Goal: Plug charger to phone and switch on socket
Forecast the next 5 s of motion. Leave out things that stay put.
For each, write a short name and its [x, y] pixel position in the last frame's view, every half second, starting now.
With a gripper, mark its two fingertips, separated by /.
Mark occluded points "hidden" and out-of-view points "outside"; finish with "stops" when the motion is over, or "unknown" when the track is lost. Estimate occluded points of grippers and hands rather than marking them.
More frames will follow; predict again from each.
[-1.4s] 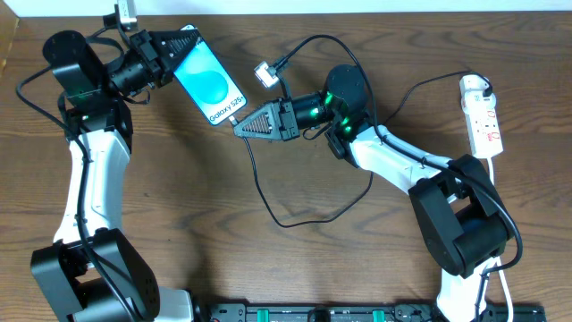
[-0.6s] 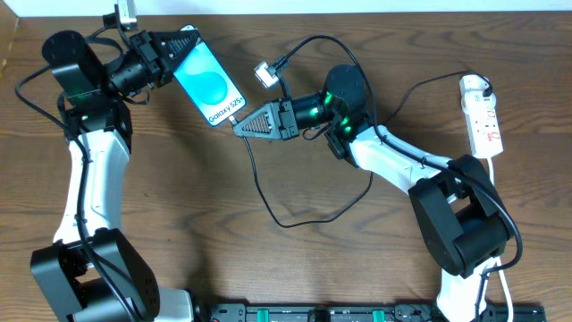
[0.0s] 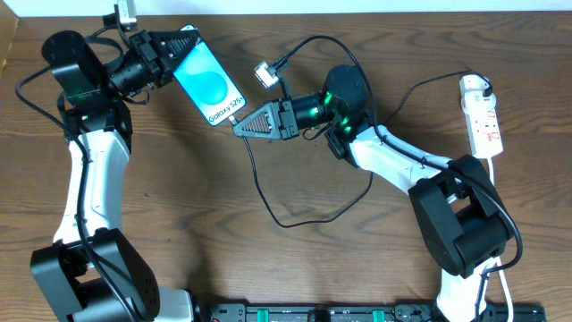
blue-screen Galaxy smartphone: [203, 76] [203, 77] [205, 77] [208, 78] [208, 78] [211, 80] [216, 85] [220, 89] [240, 101] [261, 118] [281, 138]
black charging cable: [366, 192] [366, 192] [366, 192] [366, 192] [366, 192] [367, 192] [367, 191] [368, 191] [380, 197] [393, 204] [405, 211]
left gripper: [198, 33]/[196, 41] [200, 34]/[197, 42] [202, 34]/[199, 42] [206, 35]/[203, 43] [206, 35]/[203, 43] [211, 38]/[207, 46] [218, 42]/[214, 50] [220, 47]/[216, 55] [244, 62]/[239, 69] [266, 83]/[261, 90] [287, 106]/[281, 113]
right gripper: [233, 127]/[234, 132] [233, 127]/[235, 134] [233, 128]/[235, 135] [234, 129]/[236, 136] [234, 129]/[236, 136] [233, 124]/[235, 130] [254, 102]/[261, 114] [304, 99]/[326, 120] [346, 117]/[375, 140] [346, 117]/[370, 134] [336, 112]/[351, 125]

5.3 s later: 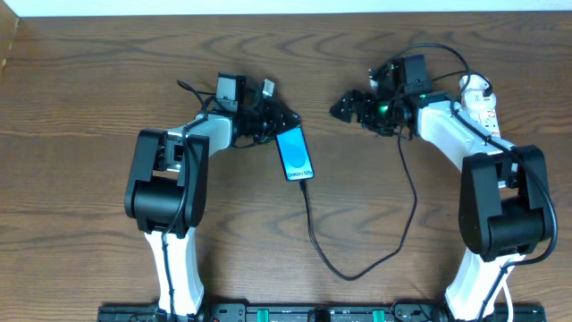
blue-screen Galaxy smartphone: [293, 149] [299, 152] [298, 149] [296, 143] [297, 143] [297, 142] [296, 139] [297, 138] stops
left gripper: [299, 119]/[293, 126] [309, 120]/[300, 128] [310, 114]/[301, 124] [309, 106]/[300, 117] [311, 104]/[302, 116] [316, 101]/[307, 114] [313, 98]/[307, 112] [311, 97]/[307, 112] [312, 96]/[309, 112] [316, 93]/[316, 112] [314, 90]/[317, 111]

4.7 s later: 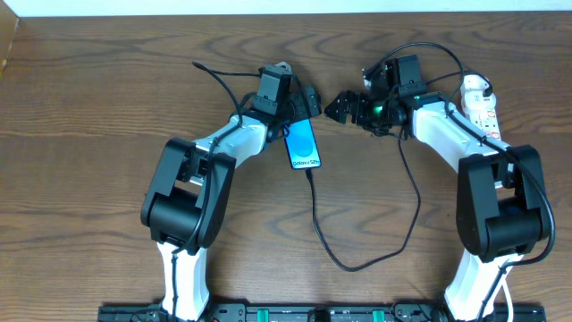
left gripper: [317, 92]/[319, 112] [311, 89]/[316, 110] [294, 83]/[300, 106] [257, 87]/[264, 114] [235, 102]/[243, 136] [232, 106]/[241, 142] stops
right gripper: [325, 110]/[336, 121] [325, 110]/[336, 121] [326, 110]/[336, 121] [327, 110]/[336, 121] [328, 110]/[338, 121] [331, 111]/[339, 122] [340, 102]/[348, 113] [353, 88]/[363, 97] [393, 81]/[408, 93] [451, 78]/[475, 96] [509, 76]/[542, 98]

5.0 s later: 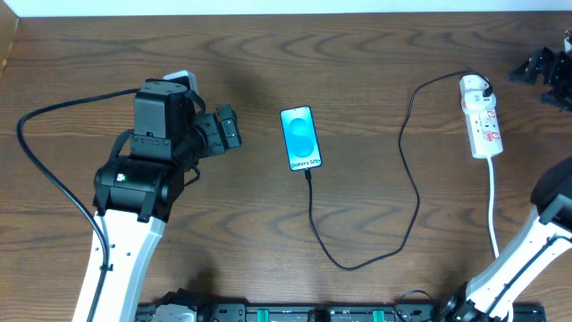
right gripper: [509, 76]/[542, 98] [478, 83]/[509, 98] [462, 98]/[493, 112] [463, 98]/[494, 112] [462, 98]/[493, 112] [461, 97]/[491, 113] [461, 97]/[491, 112] [460, 98]/[492, 112] stops

